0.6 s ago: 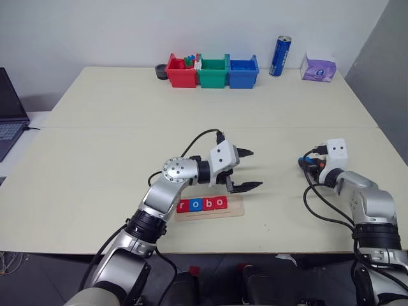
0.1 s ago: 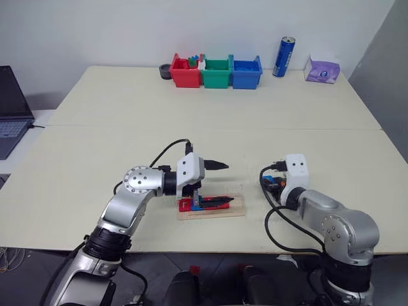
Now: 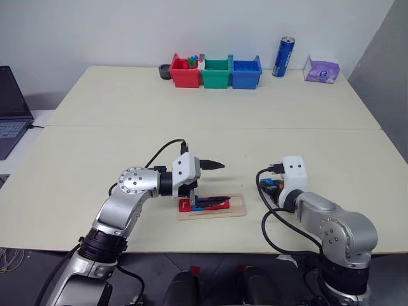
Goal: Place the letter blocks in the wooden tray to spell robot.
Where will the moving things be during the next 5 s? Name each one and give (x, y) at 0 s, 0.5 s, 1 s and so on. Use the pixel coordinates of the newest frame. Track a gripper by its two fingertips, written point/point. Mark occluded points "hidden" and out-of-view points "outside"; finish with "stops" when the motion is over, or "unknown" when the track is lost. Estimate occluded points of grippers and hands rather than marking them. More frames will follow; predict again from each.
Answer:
blue letter t block: (267, 184) (267, 186) (266, 189) (266, 189) (266, 189) (266, 189) (265, 188) (255, 188) (239, 203) (237, 203) (236, 202)
left gripper: (225, 166)/(231, 198) (225, 171)/(230, 202) (226, 175)/(230, 207) (225, 175)/(228, 208) (228, 174)/(230, 206) (229, 172)/(232, 205) (229, 173)/(231, 205) (220, 179)/(221, 212) (208, 185)/(207, 219) (209, 185)/(209, 219) (211, 185)/(211, 220)
right gripper: (273, 182)/(260, 185) (277, 183)/(259, 184) (280, 183)/(257, 184) (282, 171)/(262, 181) (273, 175)/(261, 193) (268, 179)/(260, 198) (265, 180)/(259, 194) (257, 182)/(253, 194) (240, 196)/(238, 210) (238, 195)/(237, 209) (235, 195)/(236, 208)

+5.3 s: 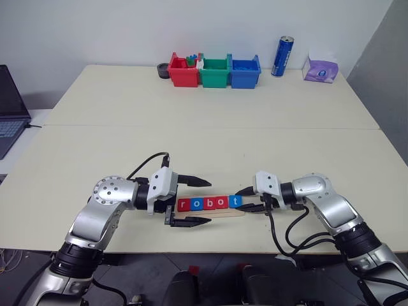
left gripper: (212, 185)/(212, 220) (212, 184)/(212, 219) (210, 181)/(210, 215) (210, 180)/(210, 214) (210, 180)/(210, 214) (210, 180)/(210, 214) (210, 179)/(211, 213) (210, 177)/(212, 210) (210, 180)/(210, 213) (196, 187)/(197, 220) (182, 189)/(185, 222)
right gripper: (235, 194)/(235, 208) (237, 182)/(236, 205) (236, 179)/(234, 190) (228, 185)/(228, 187) (224, 190)/(224, 192) (224, 190)/(225, 192) (226, 191)/(226, 193) (226, 191)/(227, 193) (247, 183)/(247, 185) (255, 187)/(251, 206) (260, 188)/(253, 218)

